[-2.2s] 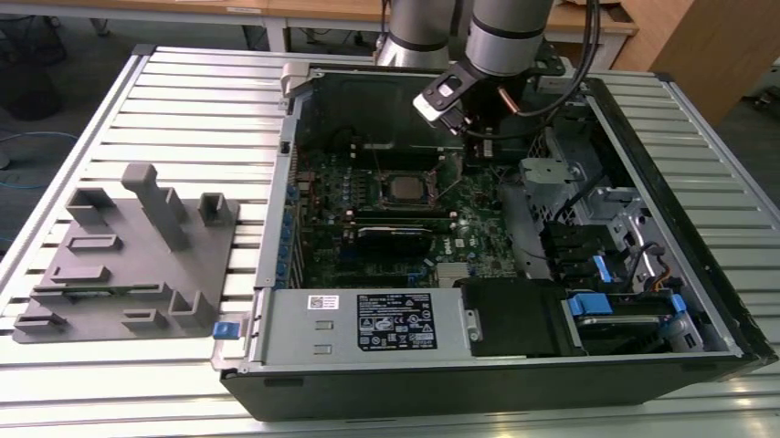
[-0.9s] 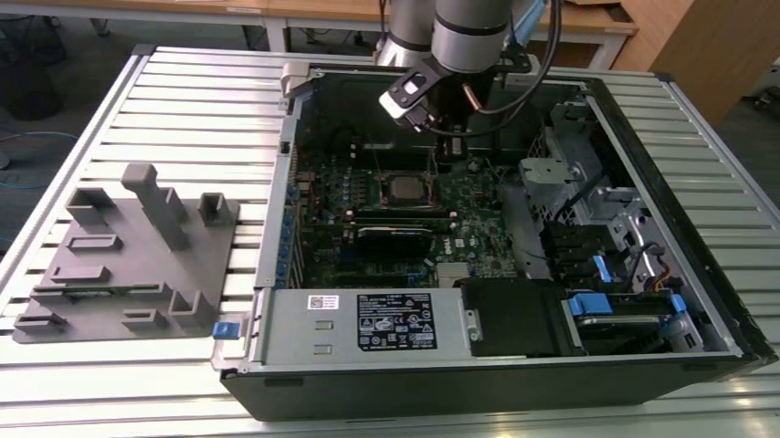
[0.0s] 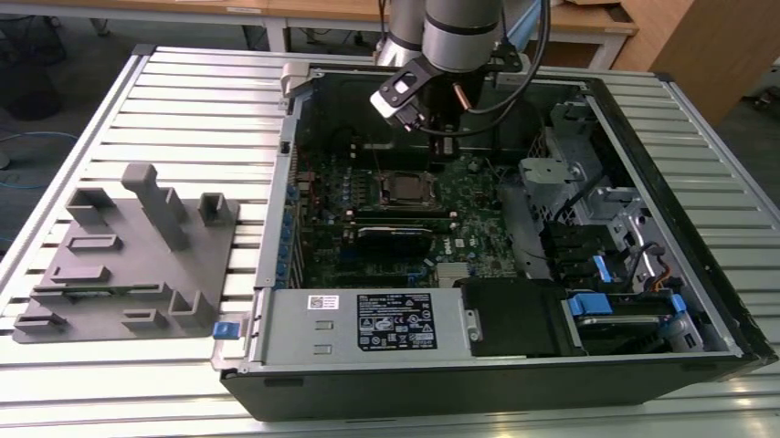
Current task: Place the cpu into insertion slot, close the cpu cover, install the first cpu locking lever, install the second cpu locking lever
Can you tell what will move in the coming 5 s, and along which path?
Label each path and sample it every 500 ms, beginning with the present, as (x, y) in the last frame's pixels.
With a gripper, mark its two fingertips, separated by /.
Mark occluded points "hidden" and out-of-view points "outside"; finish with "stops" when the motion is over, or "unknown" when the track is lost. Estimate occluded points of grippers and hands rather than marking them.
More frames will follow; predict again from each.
gripper: (436, 181)/(436, 180) (433, 181)/(433, 181) (430, 181)/(430, 181) (428, 182)/(428, 181) (420, 184)/(420, 183) (413, 186)/(413, 186) (409, 190)/(409, 190) stops

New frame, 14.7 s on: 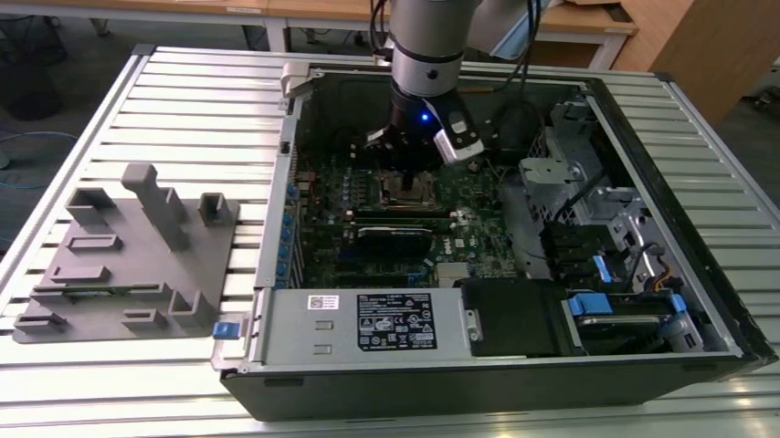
gripper: (408, 195)/(408, 195) (407, 195)/(407, 195) (404, 193)/(404, 193) (399, 193)/(399, 193) (394, 193)/(393, 193) stops

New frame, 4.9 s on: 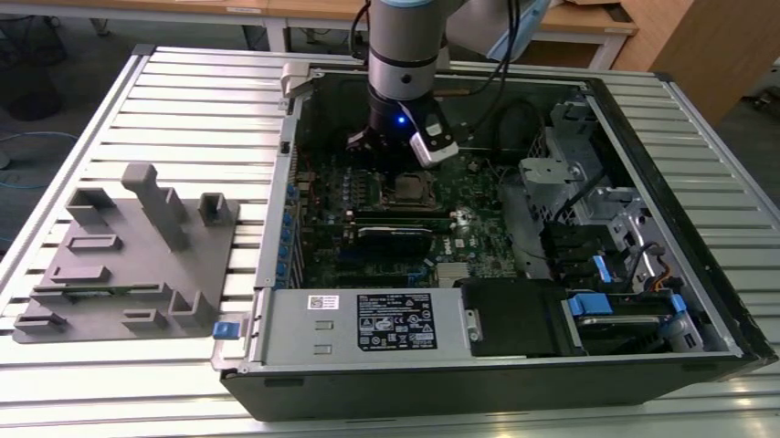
gripper: (391, 197)/(391, 197) (391, 194)/(391, 194) (392, 194)/(391, 194) (394, 194)/(393, 194) (398, 195)/(397, 195) (404, 195)/(404, 195) (408, 194)/(408, 194) stops

